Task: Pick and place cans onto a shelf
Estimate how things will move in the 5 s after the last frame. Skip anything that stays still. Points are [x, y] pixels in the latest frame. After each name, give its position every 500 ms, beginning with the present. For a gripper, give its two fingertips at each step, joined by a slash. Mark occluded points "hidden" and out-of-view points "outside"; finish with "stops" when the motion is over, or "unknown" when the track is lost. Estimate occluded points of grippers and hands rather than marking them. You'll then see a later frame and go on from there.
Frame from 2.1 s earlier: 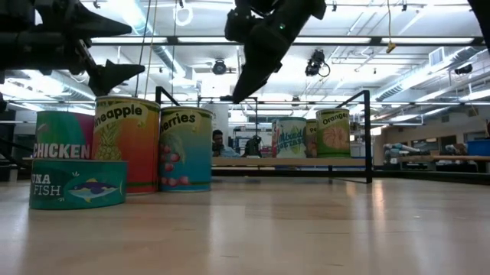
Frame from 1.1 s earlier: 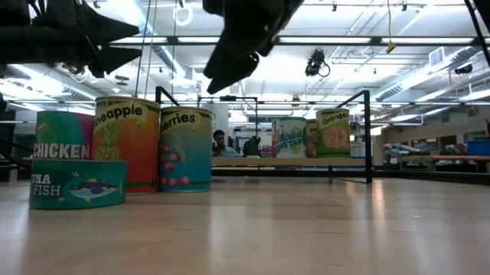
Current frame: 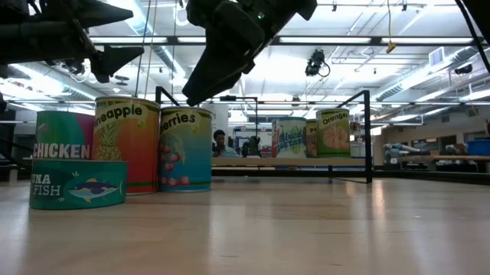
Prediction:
blue cherries can: [185, 149] [185, 149] [185, 149] [185, 149] [185, 149] [185, 149] [186, 149] [188, 149] [194, 148] [202, 135] [220, 114]
robot's left gripper: [145, 51]/[134, 15] [145, 67]/[132, 31] [146, 61]/[133, 27] [139, 37]/[135, 12] [136, 28]/[133, 5] [136, 28]/[133, 5] [138, 23]/outside [140, 29]/outside [143, 39]/[131, 6] [145, 51]/[133, 14] [146, 68]/[134, 29]
robot's right gripper: [185, 93]/[189, 104] [179, 70]/[189, 89] [169, 63]/[180, 82] [165, 65]/[178, 83] [168, 70]/[179, 86] [169, 92]/[180, 104] [166, 89]/[177, 102] [164, 121]/[176, 124] [175, 128]/[184, 128] [198, 123]/[198, 123] [216, 97]/[213, 97]

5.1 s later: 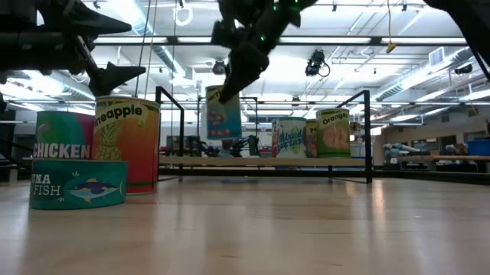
blue cherries can: [224, 112] [246, 126] [248, 136] [253, 137] stops
robot's left gripper: [145, 71]/[132, 31] [142, 74]/[125, 31] [139, 71]/[119, 26] [140, 70]/[119, 27] [141, 66]/[117, 33] [144, 65]/[130, 48] [144, 50]/[128, 33] [143, 62]/[121, 38] [139, 88]/[118, 56] [137, 95]/[116, 62] [133, 96]/[110, 63]
robot's right gripper: [220, 101]/[218, 102] [241, 116]/[240, 116] [244, 128]/[242, 127] [250, 132]/[250, 129] [252, 130]/[251, 127] [227, 103]/[229, 103] [190, 75]/[198, 85] [172, 56]/[180, 76] [144, 50]/[160, 73] [117, 46]/[139, 68] [94, 81]/[127, 93]

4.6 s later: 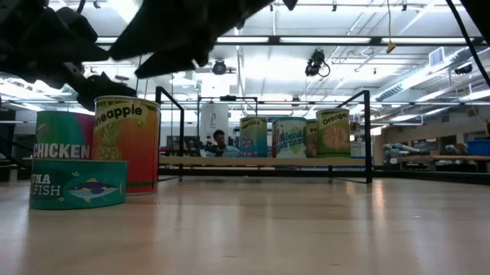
red and yellow pineapple can: [126, 145] [126, 145] [126, 145] [126, 145] [133, 139] [170, 108] [224, 115] [251, 125] [255, 132] [258, 134] [260, 134]
robot's left gripper: [134, 94]/[110, 60] [133, 99]/[112, 65] [132, 115]/[121, 83] [133, 115]/[124, 82] [136, 109]/[125, 77] [141, 93]/[125, 67] [144, 85]/[127, 59] stops
robot's right gripper: [112, 53]/[137, 73] [95, 84]/[128, 96] [104, 97]/[136, 109] [105, 99]/[140, 114] [112, 121]/[144, 131] [145, 95]/[163, 106] [215, 91]/[226, 94] [243, 117]/[253, 119] [245, 120]/[257, 120] [249, 114]/[259, 109] [237, 87]/[247, 85]

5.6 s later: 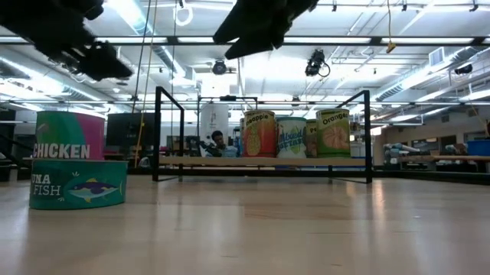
green and pink chicken soup can: [68, 153] [68, 153] [68, 153] [82, 146] [160, 119] [211, 115] [212, 127] [224, 133] [229, 135] stops
robot's left gripper: [131, 75]/[95, 43] [53, 119]/[11, 96] [74, 156]/[33, 152] [76, 169]/[52, 161] [167, 139]/[160, 132] [204, 125]/[207, 122] [205, 138]/[210, 136] [222, 141]/[221, 138] [222, 149]/[221, 149] [215, 150]/[213, 152] [212, 132]/[211, 131]
robot's right gripper: [214, 43]/[226, 58] [235, 48]/[239, 62] [254, 76]/[254, 82] [269, 88]/[268, 91] [306, 81]/[301, 85] [313, 66]/[308, 77] [303, 55]/[298, 67] [301, 53]/[297, 66] stops

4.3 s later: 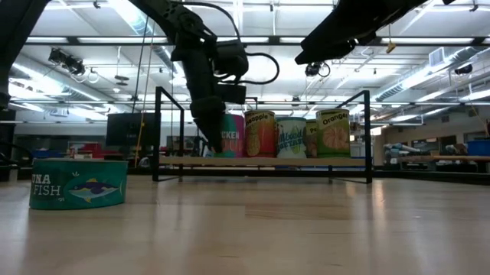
teal tuna fish can: [78, 184] [78, 184] [78, 184] [78, 184] [78, 184] [78, 184] [83, 184] [96, 180] [136, 156] [180, 114] [187, 110]
robot's left gripper: [219, 149]/[218, 151] [214, 140]/[212, 140] [204, 110]/[201, 112] [185, 99]/[169, 86] [122, 111]/[81, 90] [88, 155]/[13, 152] [113, 169]/[39, 182] [117, 181]/[54, 199] [145, 159]/[128, 158] [186, 112]/[182, 105] [185, 115]/[180, 112]
robot's right gripper: [301, 49]/[296, 63] [301, 49]/[295, 63] [301, 49]/[295, 62] [299, 47]/[293, 59] [297, 45]/[291, 56] [296, 28]/[287, 40] [296, 26]/[287, 40] [295, 23]/[287, 40] [294, 21]/[288, 42] [292, 21]/[288, 44] [290, 18]/[287, 40]

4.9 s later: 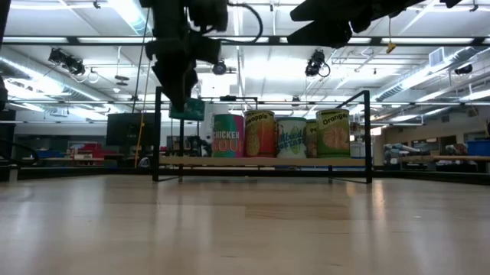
teal tuna fish can: [187, 109] [189, 111] [192, 116] [195, 128] [198, 129] [199, 130] [198, 131] [199, 130] [203, 129] [202, 130] [200, 136]
robot's left gripper: [186, 113]/[180, 110] [188, 116]/[183, 113] [192, 116]/[189, 112] [192, 130]/[187, 129] [198, 130]/[194, 130] [199, 131]/[192, 131] [198, 132]/[190, 132] [197, 132]/[189, 133] [202, 131]/[196, 132] [200, 132]/[194, 132] [201, 139]/[197, 140]

